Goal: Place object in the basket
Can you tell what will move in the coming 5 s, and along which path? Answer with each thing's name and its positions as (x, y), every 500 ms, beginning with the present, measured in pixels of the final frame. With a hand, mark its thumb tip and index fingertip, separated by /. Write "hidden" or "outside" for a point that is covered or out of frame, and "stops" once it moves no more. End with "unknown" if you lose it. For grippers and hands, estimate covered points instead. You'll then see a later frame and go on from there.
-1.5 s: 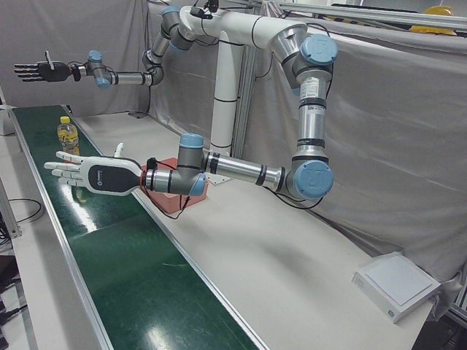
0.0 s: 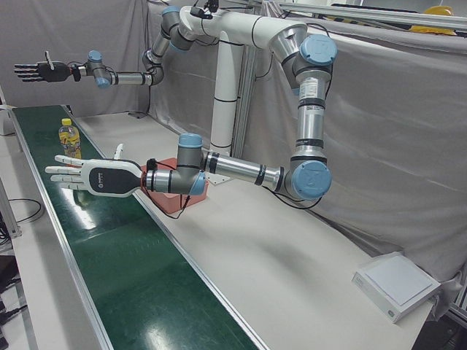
drink bottle with yellow cap: (70, 144) (71, 145) (71, 146) (72, 147) (72, 148) (73, 149) (74, 150) (74, 151) (75, 152) stops
right robot hand: (121, 144)/(55, 157) (125, 149)/(58, 165) (123, 150)/(58, 167) (115, 148)/(51, 164) (106, 145)/(43, 160) (99, 142)/(37, 156) (99, 140)/(40, 152) (100, 138)/(42, 149) (99, 136)/(43, 146) (95, 136)/(38, 145) (91, 137)/(40, 144)

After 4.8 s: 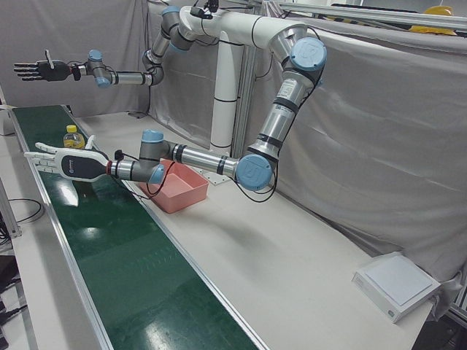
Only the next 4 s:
drink bottle with yellow cap: (76, 154) (76, 155) (77, 156) (81, 155) (98, 149) (116, 142) (135, 135) (146, 134) (155, 135)
right robot hand: (93, 136)/(36, 144) (89, 138)/(45, 143) (86, 140)/(54, 142) (84, 140)/(63, 142) (101, 134)/(82, 135) (120, 128)/(102, 129) (138, 121)/(122, 122) (151, 115)/(130, 120) (161, 108)/(135, 119)

